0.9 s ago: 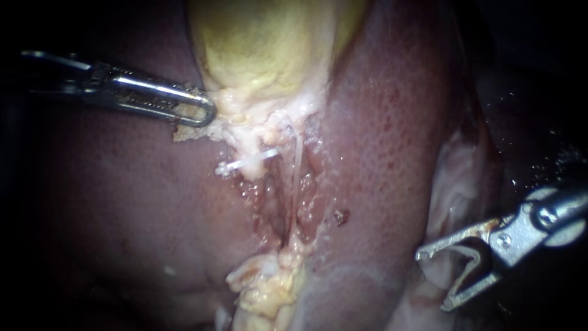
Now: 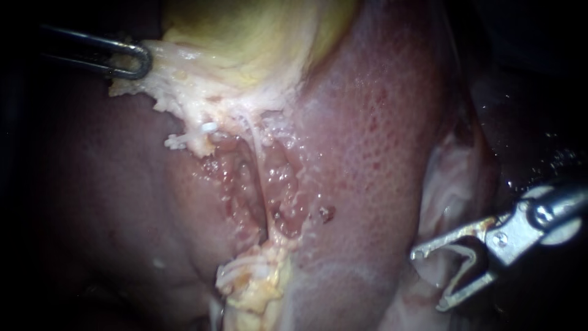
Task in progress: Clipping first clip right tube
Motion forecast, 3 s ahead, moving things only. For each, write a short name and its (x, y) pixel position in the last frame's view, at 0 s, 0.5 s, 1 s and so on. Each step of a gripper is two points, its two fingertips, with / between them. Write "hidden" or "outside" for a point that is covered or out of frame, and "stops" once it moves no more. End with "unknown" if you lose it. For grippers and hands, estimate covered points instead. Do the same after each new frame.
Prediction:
white surgical clip: (456, 269) (385, 240) (329, 218) (297, 214) (278, 233) (266, 260) (263, 253)
thin pale tissue tube: (262, 179) (262, 180) (263, 181) (263, 182) (261, 185) (260, 196) (262, 196)
right gripper: (413, 255)/(439, 308) (347, 222)/(362, 276) (296, 199)/(300, 251) (269, 196)/(266, 243) (248, 215)/(247, 262) (232, 241)/(234, 291) (226, 244)/(228, 269)

